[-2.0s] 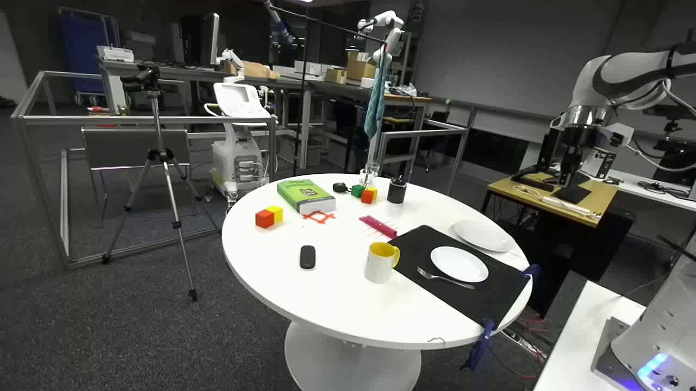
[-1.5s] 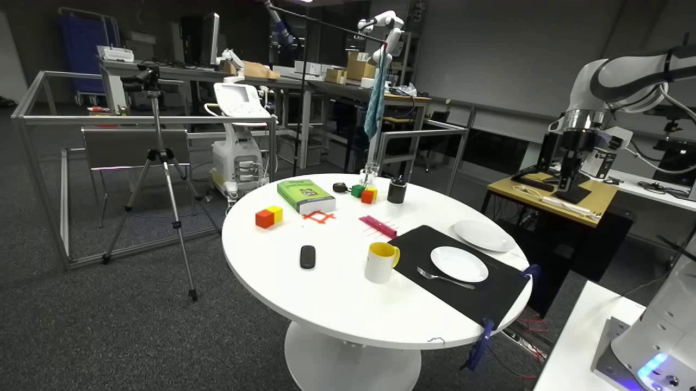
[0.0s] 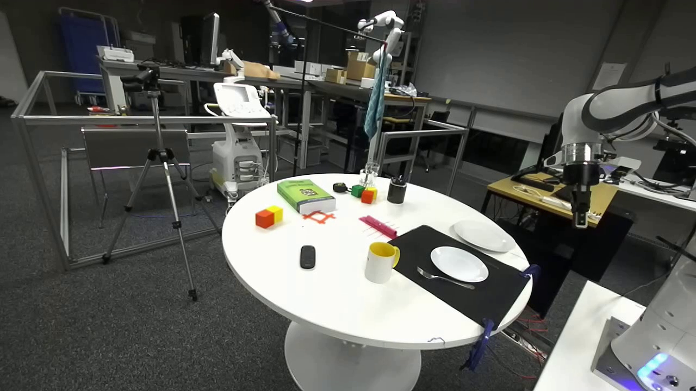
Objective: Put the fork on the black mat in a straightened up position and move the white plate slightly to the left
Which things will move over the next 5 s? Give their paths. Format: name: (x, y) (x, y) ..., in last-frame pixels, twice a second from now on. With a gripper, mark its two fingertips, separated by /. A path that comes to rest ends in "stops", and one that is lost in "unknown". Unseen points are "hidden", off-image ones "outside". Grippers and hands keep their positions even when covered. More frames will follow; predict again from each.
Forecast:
gripper: (577, 228)/(580, 228) (575, 236)/(584, 239) (551, 235)/(566, 241) (521, 230)/(535, 239) (499, 231)/(511, 245) (490, 243)/(498, 263) (493, 253)/(495, 280) (497, 252)/(489, 278) (498, 242)/(481, 263) (498, 236)/(478, 254) (498, 237)/(478, 255)

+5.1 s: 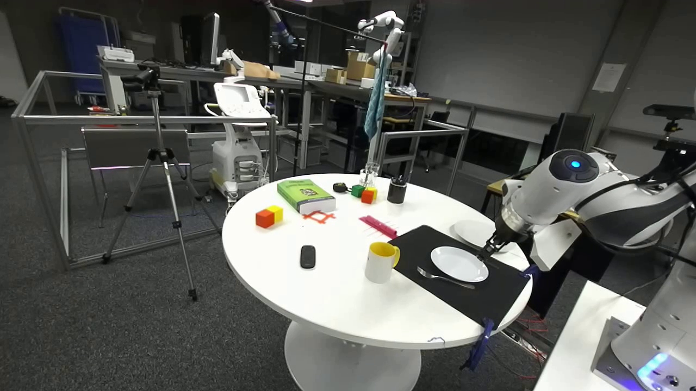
gripper: (498, 239)/(479, 258) (491, 253)/(475, 274) (472, 272)/(459, 295) (463, 287)/(453, 308) (463, 285)/(455, 306) (464, 286)/(457, 306) (465, 286)/(457, 305) stops

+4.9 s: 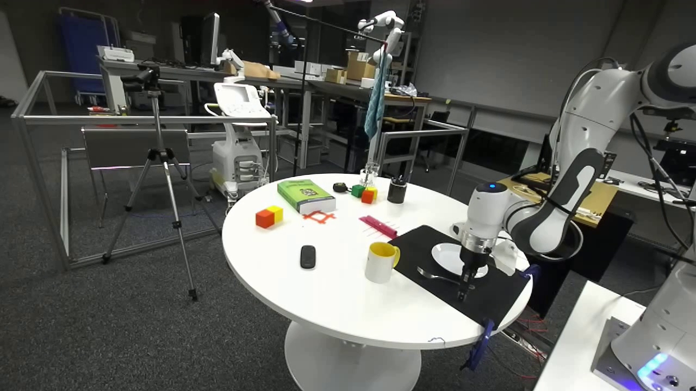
gripper: (466, 282)/(460, 299) (465, 285)/(459, 300) (464, 284)/(460, 299) (462, 285)/(458, 300) (459, 286)/(455, 303) (456, 289)/(453, 306) (453, 291)/(451, 309) (454, 292)/(452, 310) (469, 286)/(467, 306) (471, 270)/(467, 289) (479, 253)/(470, 268)

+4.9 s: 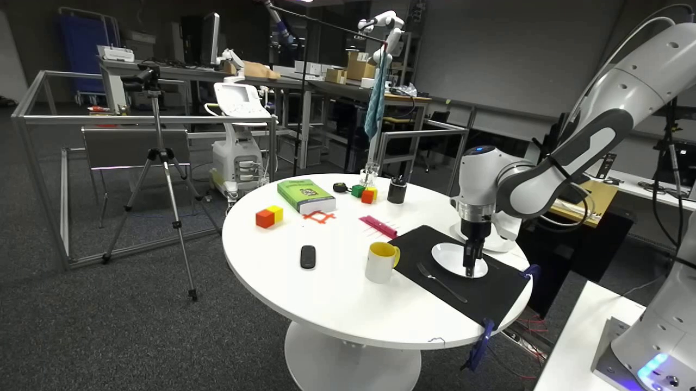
gripper: (476, 258)/(469, 275) (488, 240)/(476, 252) (496, 232)/(476, 239) (506, 227)/(481, 230) (510, 222)/(484, 218) (505, 213)/(482, 203) (494, 216)/(474, 201) (491, 236)/(471, 220) (496, 248)/(475, 232) (495, 248)/(474, 232) (487, 242)/(467, 227)

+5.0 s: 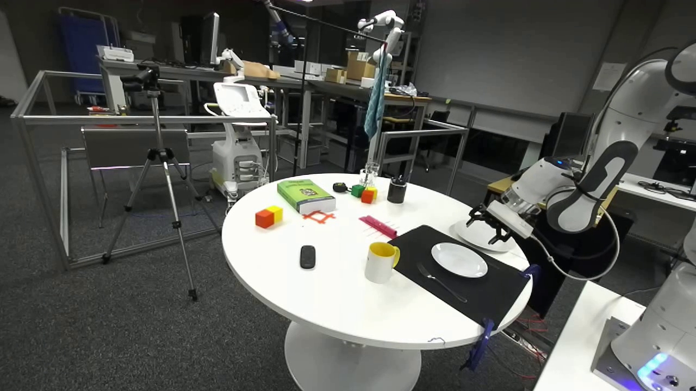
gripper: (487, 242)/(467, 227) (485, 243)/(465, 229) (482, 238)/(462, 225) (479, 239)/(459, 228) (476, 247)/(455, 236) (476, 250)/(455, 240) (476, 253)/(455, 242) stops

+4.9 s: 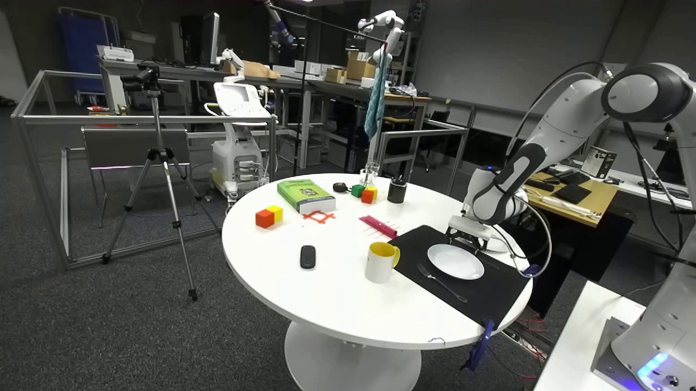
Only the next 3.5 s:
gripper: (473, 256)/(450, 247) (476, 245)/(453, 236) (469, 226)/(447, 216) (459, 215)/(436, 205) (467, 213)/(443, 207) (483, 208)/(459, 207) (488, 207)/(465, 208) (488, 208)/(464, 209)

